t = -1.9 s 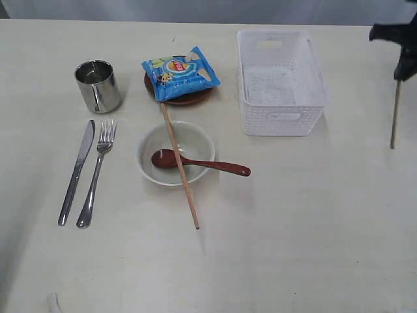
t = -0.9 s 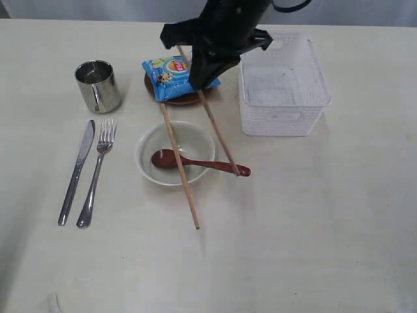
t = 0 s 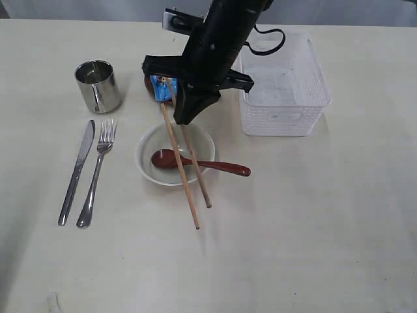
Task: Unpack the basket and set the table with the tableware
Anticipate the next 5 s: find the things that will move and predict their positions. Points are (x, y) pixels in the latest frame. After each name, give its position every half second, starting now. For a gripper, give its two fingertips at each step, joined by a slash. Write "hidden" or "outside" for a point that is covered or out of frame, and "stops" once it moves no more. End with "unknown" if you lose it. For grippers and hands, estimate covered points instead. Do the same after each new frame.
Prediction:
wooden chopstick: (189, 145) (190, 156) (191, 165) (189, 162) stops
black robot gripper: (178, 123)/(184, 124) (180, 136)/(187, 136) (181, 145)/(188, 146) (178, 142)/(185, 143) (175, 140)/(187, 141) (170, 135)/(184, 135) (155, 151)/(161, 151) (159, 161)/(163, 161) (165, 169)/(170, 169) (171, 174)/(175, 173) (172, 131)/(177, 130)

